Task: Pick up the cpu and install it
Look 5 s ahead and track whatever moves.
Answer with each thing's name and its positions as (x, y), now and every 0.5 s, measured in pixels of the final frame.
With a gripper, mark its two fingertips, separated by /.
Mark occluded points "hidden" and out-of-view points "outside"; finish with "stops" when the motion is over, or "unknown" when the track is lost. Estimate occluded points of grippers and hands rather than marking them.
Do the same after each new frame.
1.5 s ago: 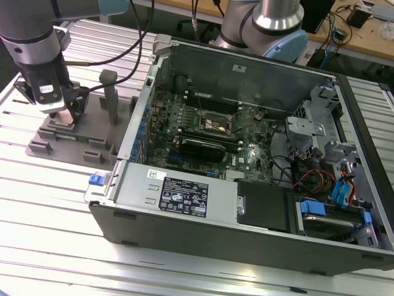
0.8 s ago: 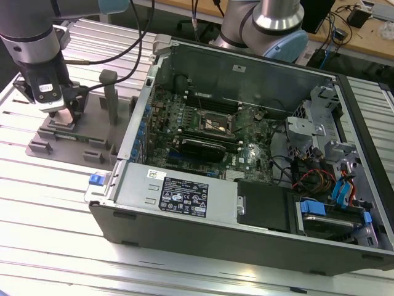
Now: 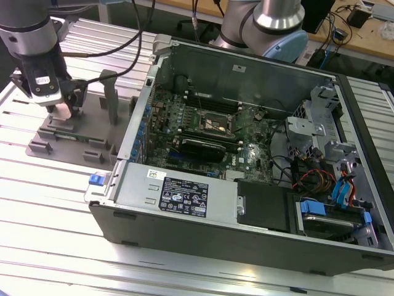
square silver CPU chip: (62, 112) (60, 108) (58, 105) (57, 101) (55, 98) (53, 92) (51, 86) (49, 82) (47, 78) (45, 73) (45, 70)
black two-finger gripper: (50, 110)/(73, 115) (49, 107)/(72, 111) (47, 103)/(71, 107) (46, 99)/(69, 104) (44, 95)/(68, 100) (41, 89)/(66, 94) (39, 83)/(64, 88) (37, 79)/(63, 84) (36, 76)/(61, 81) (33, 71)/(60, 76) (32, 67)/(60, 73)

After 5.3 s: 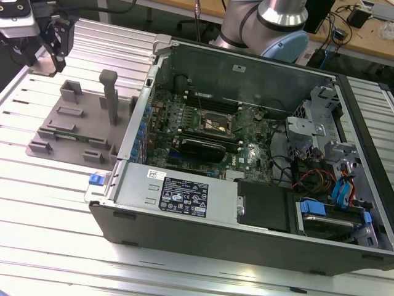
square silver CPU chip: (44, 67) (42, 62) (39, 56) (37, 51) (39, 50) (41, 49) (43, 47) (46, 47) (53, 49) (60, 51) (70, 53)
black two-finger gripper: (31, 64)/(58, 70) (29, 59)/(57, 65) (26, 53)/(55, 60) (23, 47)/(53, 54) (25, 46)/(55, 53) (27, 45)/(57, 52) (28, 44)/(59, 51) (32, 44)/(63, 51) (39, 46)/(69, 53) (46, 47)/(76, 54) (56, 50)/(86, 57)

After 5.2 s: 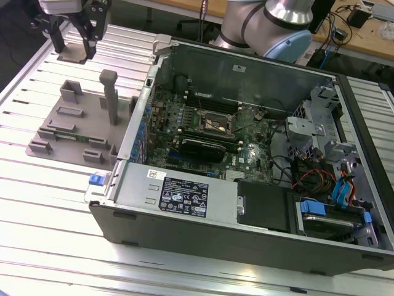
square silver CPU chip: (73, 54) (79, 55) (85, 56) (91, 57) (99, 59) (108, 61) (115, 62) (123, 64) (130, 66) (141, 68) (151, 70)
black two-finger gripper: (59, 51)/(89, 57) (66, 52)/(95, 58) (71, 54)/(101, 60) (77, 55)/(107, 61) (85, 57)/(114, 62) (94, 59)/(124, 64) (101, 60)/(130, 66) (109, 62)/(138, 68) (116, 64)/(146, 70) (127, 66)/(157, 72) (137, 69)/(166, 74)

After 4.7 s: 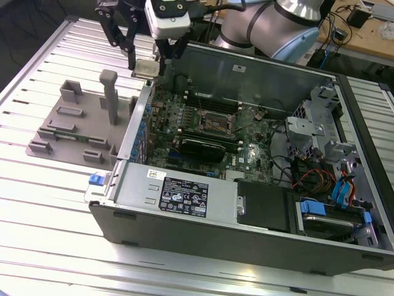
square silver CPU chip: (146, 69) (154, 71) (163, 73) (169, 75) (177, 76) (185, 78) (192, 80) (198, 81) (206, 83) (214, 85) (220, 87)
black two-finger gripper: (132, 67)/(161, 73) (140, 69)/(170, 75) (148, 71)/(178, 77) (155, 73)/(184, 78) (163, 75)/(192, 80) (170, 76)/(199, 82) (177, 78)/(207, 84) (183, 80)/(213, 85) (191, 81)/(220, 87) (199, 83)/(228, 89) (205, 85)/(235, 90)

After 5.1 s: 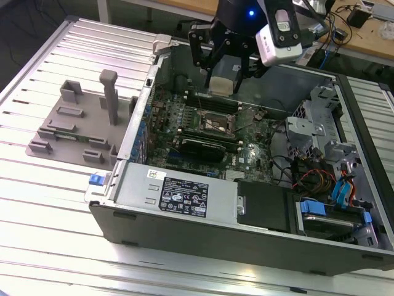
square silver CPU chip: (221, 87) (223, 87) (225, 89) (228, 92) (231, 97) (231, 99) (230, 101) (230, 103) (229, 105) stops
black two-finger gripper: (206, 85)/(236, 91) (208, 86)/(238, 92) (211, 88)/(240, 93) (214, 91)/(243, 96) (217, 95)/(246, 100) (217, 97)/(245, 103) (217, 99)/(244, 105) (217, 102)/(244, 107) (216, 103)/(243, 109) stops

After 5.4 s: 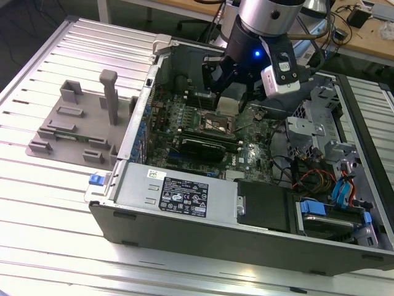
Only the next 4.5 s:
square silver CPU chip: (228, 107) (228, 105) (228, 102) (228, 99) (227, 98) (226, 98) (225, 98) (224, 99) (222, 101) (221, 102)
black two-finger gripper: (215, 105)/(241, 110) (215, 103)/(241, 109) (216, 100)/(241, 106) (216, 97)/(241, 102) (215, 96)/(240, 101) (214, 96)/(239, 101) (213, 97)/(237, 102) (212, 98)/(236, 102) (211, 99)/(235, 104) (210, 100)/(233, 105)

